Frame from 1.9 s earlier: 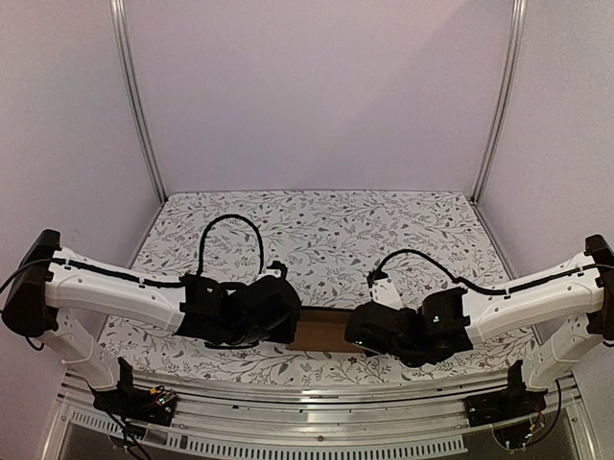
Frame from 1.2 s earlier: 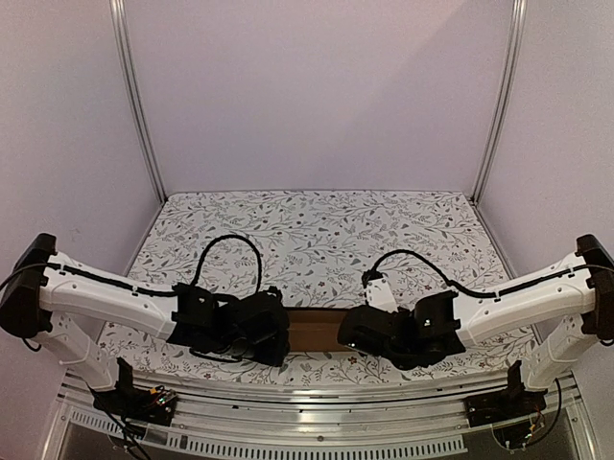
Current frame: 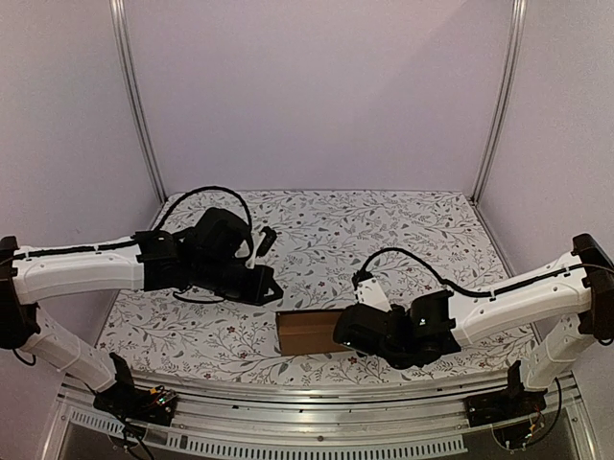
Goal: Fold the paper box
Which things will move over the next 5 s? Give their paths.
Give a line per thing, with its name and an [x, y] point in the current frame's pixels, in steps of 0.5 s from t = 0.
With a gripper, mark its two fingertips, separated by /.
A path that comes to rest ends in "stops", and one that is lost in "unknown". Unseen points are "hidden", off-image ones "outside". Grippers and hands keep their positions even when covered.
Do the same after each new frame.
robot's left gripper: [282, 294]/[282, 294] [281, 328]/[281, 328] [273, 317]/[273, 317] [266, 298]/[266, 298] [274, 298]/[274, 298] [268, 309]/[268, 309] [262, 315]/[262, 315] [265, 314]/[265, 314] [282, 329]/[282, 329] [283, 339]/[283, 339] [283, 338]/[283, 338]
robot's right gripper: [365, 319]/[365, 319] [364, 320]/[364, 319] [361, 321]/[365, 319] [355, 320]/[374, 312] [353, 305]/[363, 300] [321, 292]/[322, 291] [310, 308]/[311, 307] [315, 326]/[315, 326] [315, 326]/[316, 326] [317, 327]/[318, 326] [338, 302]/[338, 302]

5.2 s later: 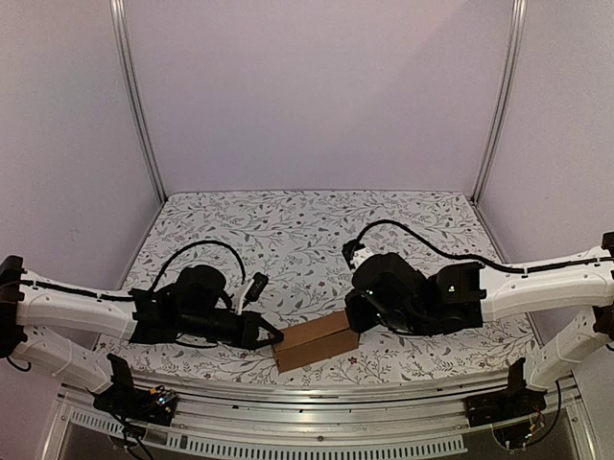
brown cardboard box: [316, 342] [314, 339] [312, 338] [315, 338] [318, 338] [318, 337] [320, 335] [317, 332] [308, 325] [296, 315] [294, 311]
robot's left gripper: [282, 338]/[282, 338] [281, 337]/[281, 337] [278, 328]/[279, 329] [277, 334]/[278, 334] [285, 340]/[285, 340] [271, 315]/[274, 316] [271, 287]/[271, 287] [284, 303]/[284, 303] [287, 307]/[287, 307] [282, 310]/[282, 310] [279, 305]/[279, 305]
robot's right gripper: [348, 298]/[348, 298] [350, 318]/[350, 318] [350, 317]/[351, 317] [350, 318]/[351, 317] [353, 316]/[354, 315] [365, 313]/[366, 313] [370, 344]/[371, 344] [368, 346]/[368, 346] [352, 318]/[352, 318] [324, 291]/[324, 291] [320, 293]/[320, 293]

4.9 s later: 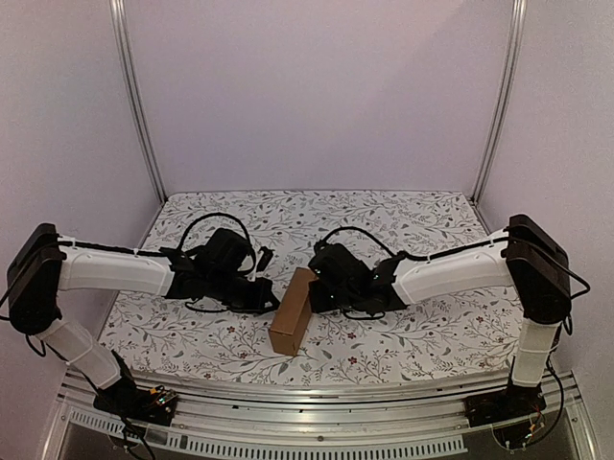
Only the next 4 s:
brown cardboard box: [294, 311] [293, 310] [292, 308] [291, 306] [292, 305] [310, 307] [321, 309] stops
robot's left gripper: [279, 305]/[279, 305] [279, 306]/[279, 306] [280, 306]/[280, 306] [276, 301]/[276, 301] [283, 294]/[283, 294] [298, 291]/[298, 291] [291, 266]/[305, 266] [242, 216]/[279, 218] [175, 187]/[212, 188]
robot's right gripper: [318, 291]/[318, 291] [324, 320]/[325, 320] [304, 319]/[305, 319] [298, 312]/[298, 312] [326, 305]/[326, 305] [364, 300]/[366, 299] [375, 280]/[410, 274] [398, 237]/[441, 232] [456, 189]/[504, 184]

